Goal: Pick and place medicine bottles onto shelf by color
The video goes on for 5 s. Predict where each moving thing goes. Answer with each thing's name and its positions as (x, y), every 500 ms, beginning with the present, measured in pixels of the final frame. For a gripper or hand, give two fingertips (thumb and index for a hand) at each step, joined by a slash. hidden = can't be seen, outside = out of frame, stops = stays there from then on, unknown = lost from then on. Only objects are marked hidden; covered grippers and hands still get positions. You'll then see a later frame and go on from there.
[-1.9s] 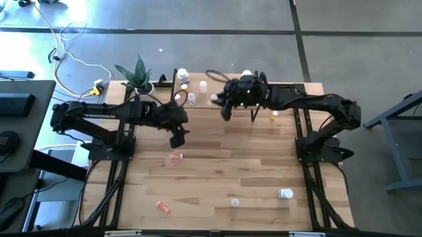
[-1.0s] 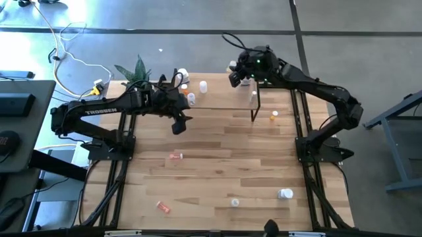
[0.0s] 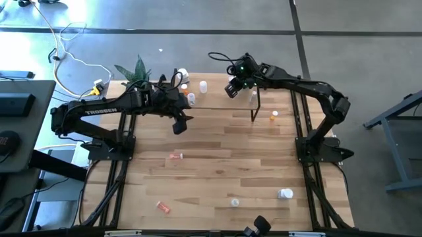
pink bottle with white cap: (176, 156) (176, 156) (176, 156) (176, 156) (176, 156) (176, 156) (176, 156) (176, 156) (177, 156) (185, 150) (195, 140)
robot's left gripper: (191, 109)/(193, 117) (191, 109)/(193, 117) (191, 109)/(193, 118) (185, 114)/(188, 123) (176, 134)/(176, 143) (175, 148)/(175, 157) (174, 151)/(174, 159) (174, 153)/(174, 161) (174, 155)/(174, 159) (184, 152)/(184, 156) (193, 140)/(193, 143)
robot's right gripper: (230, 83)/(232, 81) (230, 85)/(232, 83) (227, 84)/(232, 79) (226, 76)/(231, 71) (229, 66)/(235, 60) (231, 65)/(236, 59) (231, 65)/(236, 59) (231, 65)/(236, 59) (231, 65)/(236, 59) (228, 71)/(232, 65) (223, 80)/(227, 72)

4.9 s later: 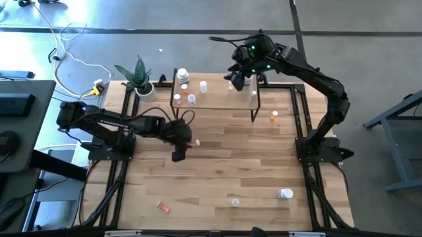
pink bottle with white cap: (193, 144) (203, 125) (213, 107) (213, 101) (214, 98) (214, 97) (215, 85) (216, 69) (218, 57) (219, 67) (220, 73)
robot's left gripper: (191, 143)/(191, 147) (206, 122)/(207, 126) (213, 108)/(214, 112) (215, 101)/(216, 105) (215, 98)/(216, 102) (215, 98)/(216, 102) (214, 96)/(216, 105) (201, 82)/(206, 92) (196, 76)/(202, 85) stops
robot's right gripper: (224, 78)/(228, 71) (221, 90)/(221, 80) (217, 98)/(217, 89) (214, 103)/(213, 94) (212, 101)/(212, 93) (212, 99)/(212, 94) (212, 98)/(213, 93) (216, 81)/(218, 77) (215, 58)/(218, 55) (216, 71)/(218, 68) (218, 76)/(221, 74)

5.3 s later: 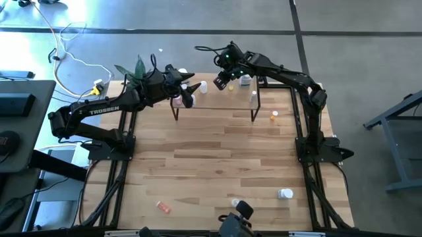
robot's left gripper: (195, 74)/(201, 83) (195, 75)/(201, 84) (194, 76)/(199, 85) (183, 82)/(189, 91) (180, 87)/(185, 96) stops
robot's right gripper: (219, 78)/(221, 75) (219, 79)/(222, 75) (219, 77)/(224, 72) (225, 74)/(231, 69) (247, 71)/(254, 66) (272, 74)/(281, 69) (280, 89)/(289, 88) (279, 103)/(286, 104) (273, 107)/(282, 109) (272, 109)/(281, 111) (271, 110)/(280, 112)

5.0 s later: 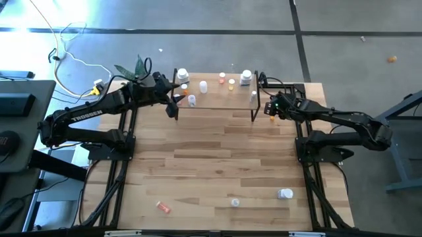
robot's right gripper: (271, 110)/(280, 112) (271, 110)/(280, 113) (272, 111)/(280, 113) (271, 114)/(278, 116) (272, 115)/(276, 116) (270, 115)/(274, 116) (274, 102)/(278, 103) (274, 74)/(278, 74) (258, 61)/(263, 60) (237, 84)/(241, 82) (234, 95)/(238, 93)

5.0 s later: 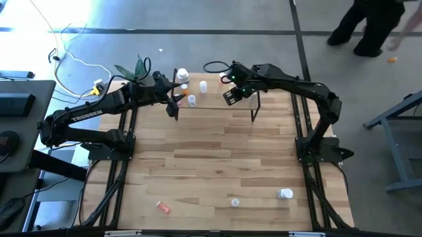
hand on the left: (388, 45)/(390, 51) (391, 36)/(392, 41) outside (406, 26)/(410, 30) (411, 31)/(414, 36) (418, 40)/(420, 45) (407, 18)/(411, 24) (357, 17)/(361, 21) outside outside outside
robot's left gripper: (181, 85)/(186, 95) (181, 85)/(186, 95) (181, 85)/(186, 95) (181, 85)/(186, 95) (180, 85)/(185, 95) (180, 85)/(185, 95) (181, 95)/(186, 105) (177, 125)/(180, 135) (164, 155)/(169, 161) (157, 175)/(157, 186) (157, 189)/(153, 200)
robot's right gripper: (234, 95)/(238, 93) (235, 99)/(238, 97) (237, 101)/(241, 98) (238, 102)/(242, 99) (238, 102)/(243, 99) (236, 99)/(243, 95) (233, 90)/(239, 85) (233, 89)/(239, 84) (238, 91)/(243, 85) (238, 94)/(243, 88) (234, 100)/(241, 96)

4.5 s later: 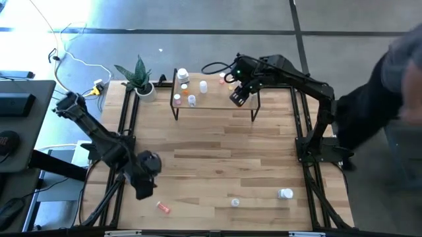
pink bottle with white cap: (163, 207) (163, 207) (163, 207) (163, 207) (163, 207) (163, 207) (165, 201) (173, 186) (184, 165) (195, 148) (203, 137)
hand on the left: outside outside (403, 70)/(404, 75) (405, 77)/(407, 81) outside outside (366, 38)/(367, 46) outside outside outside outside
hand on the right: (401, 115)/(406, 123) outside outside outside outside outside outside (392, 74)/(391, 80) (392, 75)/(390, 80) (398, 84)/(398, 89) (395, 80)/(395, 84)
robot's left gripper: (157, 175)/(157, 186) (157, 189)/(153, 200) (162, 196)/(156, 206) (163, 198)/(157, 209) (161, 201)/(158, 207) (161, 202)/(158, 207) (163, 198)/(160, 203) (173, 183)/(171, 188) (182, 158)/(181, 162) (194, 143)/(193, 146) (202, 129)/(202, 133)
robot's right gripper: (238, 94)/(243, 88) (234, 100)/(241, 96) (232, 108)/(238, 104) (231, 112)/(237, 108) (230, 116)/(237, 111) (228, 130)/(235, 125) (219, 155)/(225, 150) (217, 161)/(223, 157) (212, 158)/(217, 155) (208, 142)/(213, 138) (206, 130)/(211, 128)

